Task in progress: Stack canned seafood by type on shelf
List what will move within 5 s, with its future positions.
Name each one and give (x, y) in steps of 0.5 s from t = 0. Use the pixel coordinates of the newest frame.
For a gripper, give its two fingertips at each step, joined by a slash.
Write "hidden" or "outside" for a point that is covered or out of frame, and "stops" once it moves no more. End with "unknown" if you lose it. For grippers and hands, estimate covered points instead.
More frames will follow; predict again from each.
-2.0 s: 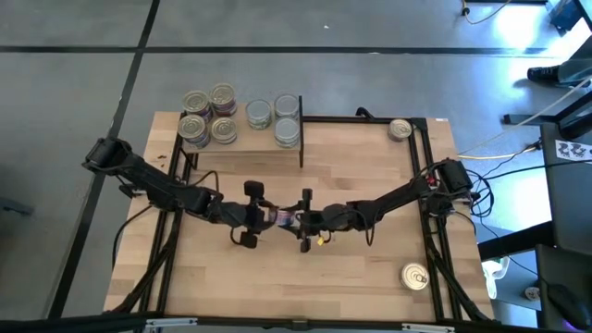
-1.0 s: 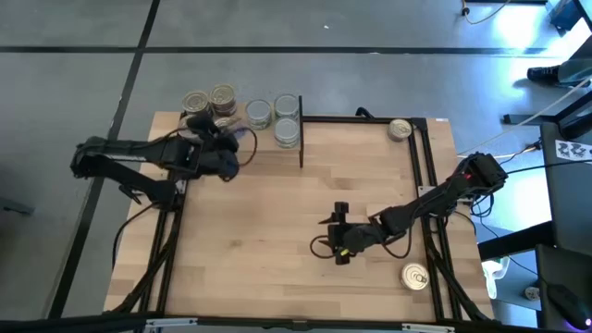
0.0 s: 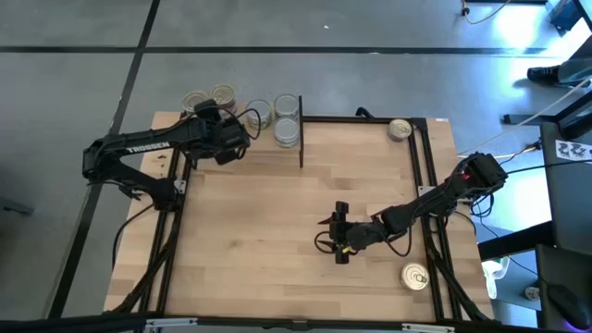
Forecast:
gold pull-tab seafood can: (399, 130) (399, 130) (399, 130) (399, 130) (399, 130) (399, 130) (399, 130) hidden hidden (337, 193) (314, 216)
robot's left gripper: (218, 118)/(223, 130) (221, 125)/(227, 141) (250, 149)/(254, 166) (267, 207)/(267, 225) (259, 215)/(262, 231) stops
robot's right gripper: (318, 241)/(318, 225) (318, 241)/(318, 225) (318, 241)/(318, 225) (334, 204)/(340, 190) (368, 143)/(374, 138) (394, 123)/(395, 123) (394, 124)/(394, 124) (380, 130)/(380, 130) (353, 162)/(353, 162) (334, 199)/(334, 199) (313, 221)/(313, 220)

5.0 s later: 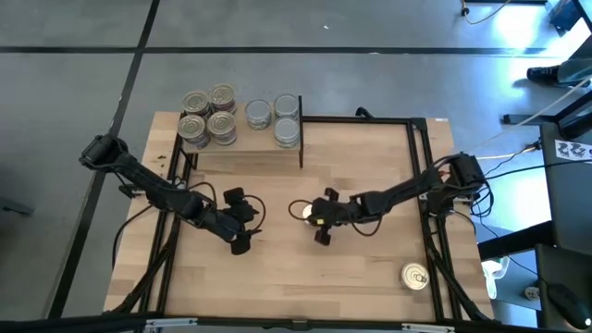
gold pull-tab seafood can: (314, 216) (304, 227) (306, 228) (307, 228) (304, 228) (299, 226) (297, 226) (296, 225) (294, 225) (294, 222) (300, 223)
robot's left gripper: (260, 213)/(262, 230) (264, 212)/(267, 228) (287, 219)/(288, 233) (302, 225)/(302, 225) (302, 228)/(302, 228) (293, 226)/(293, 226) (292, 226)/(292, 226) (292, 226)/(292, 226) (288, 225)/(288, 225) stops
robot's right gripper: (313, 221)/(313, 220) (299, 233)/(299, 233) (316, 226)/(316, 226) (324, 230)/(324, 230) (322, 230)/(322, 230) (318, 240)/(318, 231) (307, 248)/(302, 226) (310, 234)/(302, 218) (306, 229)/(296, 217) (300, 229)/(292, 218) (300, 234)/(297, 225)

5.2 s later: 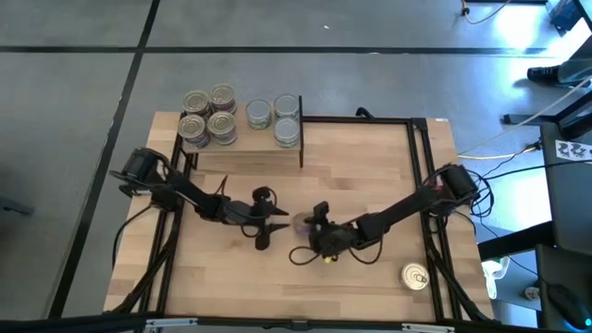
gold pull-tab seafood can: (303, 225) (299, 225) (295, 225) (291, 225) (276, 187) (260, 148) (258, 138) stops
robot's left gripper: (289, 215)/(289, 224) (291, 212)/(289, 231) (291, 210)/(290, 229) (291, 216)/(290, 228) (271, 185)/(272, 197) (253, 138)/(257, 149) (255, 134)/(257, 144) (258, 137)/(263, 155) (259, 138)/(264, 155) (257, 134)/(263, 151) (271, 173)/(275, 193)
robot's right gripper: (306, 232)/(304, 222) (304, 226)/(304, 215) (294, 228)/(295, 216) (293, 232)/(293, 220) (313, 233)/(315, 212) (314, 235)/(315, 217) (314, 237)/(315, 219) (314, 237)/(315, 218) (314, 237)/(315, 218) (313, 237)/(314, 218) (314, 245)/(314, 227)

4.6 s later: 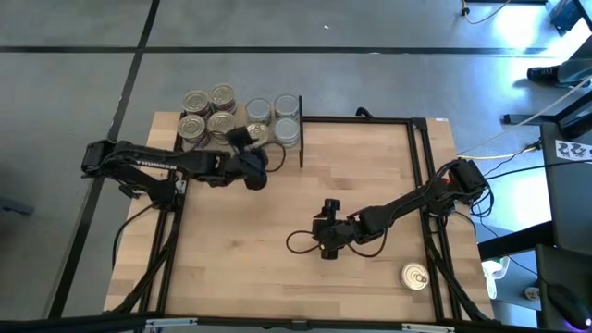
gold pull-tab seafood can: (414, 277) (414, 277) (414, 277) hidden hidden (336, 239) (313, 236) (306, 234) stops
robot's left gripper: (259, 138)/(265, 155) (272, 182)/(276, 201) (280, 205)/(282, 224) (282, 207)/(283, 226) (282, 207)/(283, 226) (281, 207)/(283, 226) (280, 213)/(283, 231) (287, 221)/(289, 240) (297, 231)/(297, 232) (304, 230)/(304, 231) (304, 232)/(304, 232)
robot's right gripper: (313, 237)/(314, 218) (323, 250)/(322, 231) (386, 276)/(389, 258) (419, 282)/(424, 269) (394, 273)/(397, 266) (348, 243)/(351, 237) (318, 242)/(319, 235) (309, 237)/(309, 230) (317, 239)/(317, 231) (315, 240)/(316, 230) (316, 249)/(316, 228)

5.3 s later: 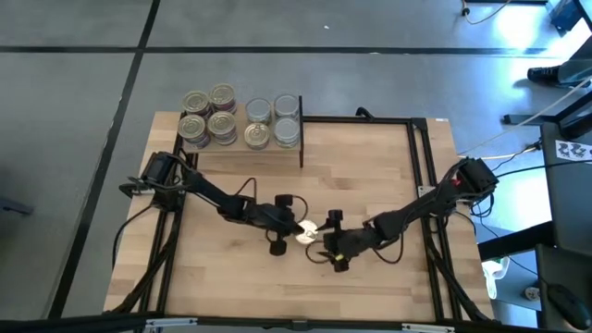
gold pull-tab seafood can: (306, 232) (303, 229) (300, 225) (299, 224) (299, 222) (307, 227) (301, 226) (294, 225) (292, 223) (282, 197) (271, 165)
robot's left gripper: (302, 231)/(302, 231) (296, 224)/(296, 224) (296, 224)/(296, 224) (296, 224)/(296, 224) (297, 221)/(297, 222) (295, 214)/(292, 228) (295, 217)/(291, 233) (295, 216)/(291, 232) (294, 219)/(291, 230) (279, 189)/(279, 201) (261, 139)/(265, 150)
robot's right gripper: (318, 253)/(316, 232) (310, 242)/(306, 225) (313, 235)/(305, 223) (308, 230)/(300, 219) (304, 233)/(301, 224) (310, 237)/(308, 226) (303, 237)/(303, 225) (295, 231)/(297, 218) (293, 234)/(295, 221) (315, 241)/(317, 216) (319, 239)/(321, 219)

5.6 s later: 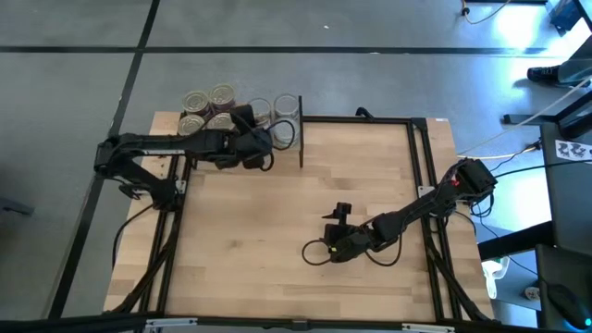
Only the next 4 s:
robot's left gripper: (257, 121)/(259, 131) (256, 120)/(258, 131) (259, 124)/(261, 140) (254, 125)/(256, 142) (253, 123)/(255, 140) (251, 123)/(253, 140) (247, 121)/(249, 138) (251, 123)/(255, 148) (251, 167)/(255, 192)

